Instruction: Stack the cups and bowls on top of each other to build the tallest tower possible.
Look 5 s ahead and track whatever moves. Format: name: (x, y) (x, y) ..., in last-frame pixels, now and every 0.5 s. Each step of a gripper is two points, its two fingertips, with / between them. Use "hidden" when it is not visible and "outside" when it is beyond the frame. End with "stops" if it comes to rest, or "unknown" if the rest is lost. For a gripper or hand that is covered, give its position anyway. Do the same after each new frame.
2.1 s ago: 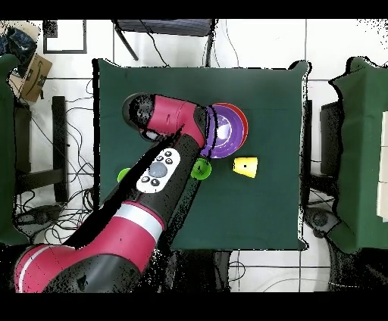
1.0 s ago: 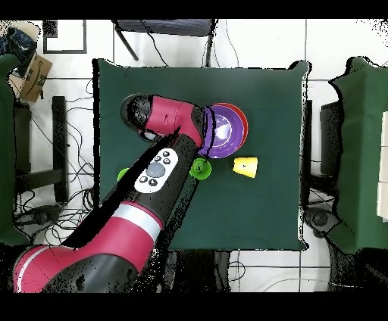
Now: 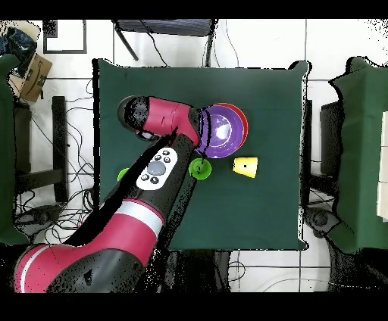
dark blue cup: hidden hidden hidden hidden hidden hidden hidden hidden (193, 116) (204, 112) (209, 108)
gripper: (173, 124)/(182, 131) (172, 124)/(181, 131) (174, 129)/(182, 136) (180, 132)/(180, 132) (175, 127)/(175, 127) (160, 120)/(160, 120) (151, 114)/(151, 114) (167, 108)/(167, 108) (194, 101)/(194, 101) (205, 95)/(205, 95) (207, 91)/(207, 91)

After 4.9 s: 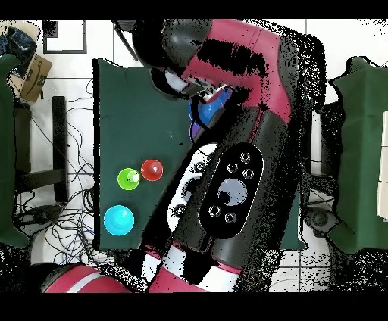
dark blue cup: (207, 109) (213, 105) (220, 101) (218, 96) (216, 96) hidden hidden hidden hidden hidden hidden
gripper: (206, 92)/(206, 92) (213, 88)/(213, 88) (217, 84)/(217, 84) (214, 80)/(214, 80) (207, 78)/(215, 84) (206, 76)/(217, 85) (207, 69)/(218, 78) (206, 59)/(218, 69) (199, 64)/(211, 73) (197, 69)/(208, 79) (194, 78)/(205, 87)

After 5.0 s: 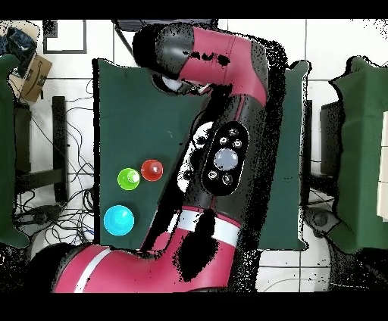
gripper: (194, 77)/(205, 86) (185, 88)/(196, 97) (173, 96)/(184, 105) (167, 105)/(178, 114) (167, 109)/(178, 118) (166, 113)/(176, 123) (162, 123)/(171, 133) (166, 136)/(174, 146) (162, 151)/(169, 161) (156, 154)/(163, 163) (160, 148)/(167, 158)

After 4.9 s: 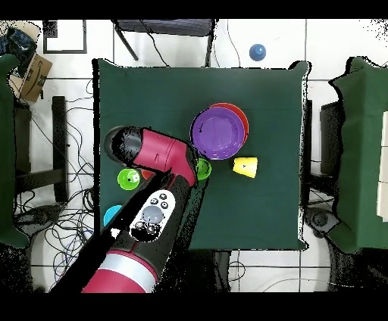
gripper: (159, 148)/(166, 158) (164, 146)/(171, 156) (165, 150)/(171, 159) (160, 148)/(167, 158) (156, 150)/(162, 159) (149, 151)/(156, 161) (142, 148)/(149, 158) (141, 150)/(148, 160) (144, 157)/(151, 167) (150, 157)/(156, 167) (156, 155)/(162, 164)

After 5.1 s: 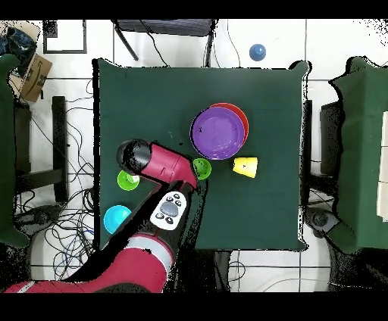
red cup: hidden hidden hidden hidden hidden hidden hidden hidden (176, 151) (174, 149) (182, 136)
gripper: (157, 155)/(163, 164) (157, 154)/(163, 164) (157, 159)/(158, 160) (157, 159)/(157, 159) (156, 158)/(156, 158) (152, 156)/(152, 156) (158, 157)/(158, 157) (170, 149)/(170, 149) (175, 139)/(175, 139) (172, 138)/(172, 138) (178, 126)/(178, 126)

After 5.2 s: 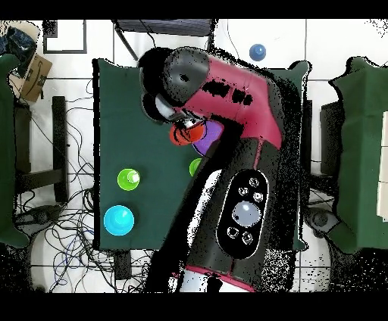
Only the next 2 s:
red cup: (187, 130) (204, 115) (209, 111) (212, 108) (227, 98)
gripper: (185, 117)/(185, 117) (202, 97)/(202, 97) (207, 95)/(207, 95) (211, 92)/(211, 92) (226, 82)/(226, 82)

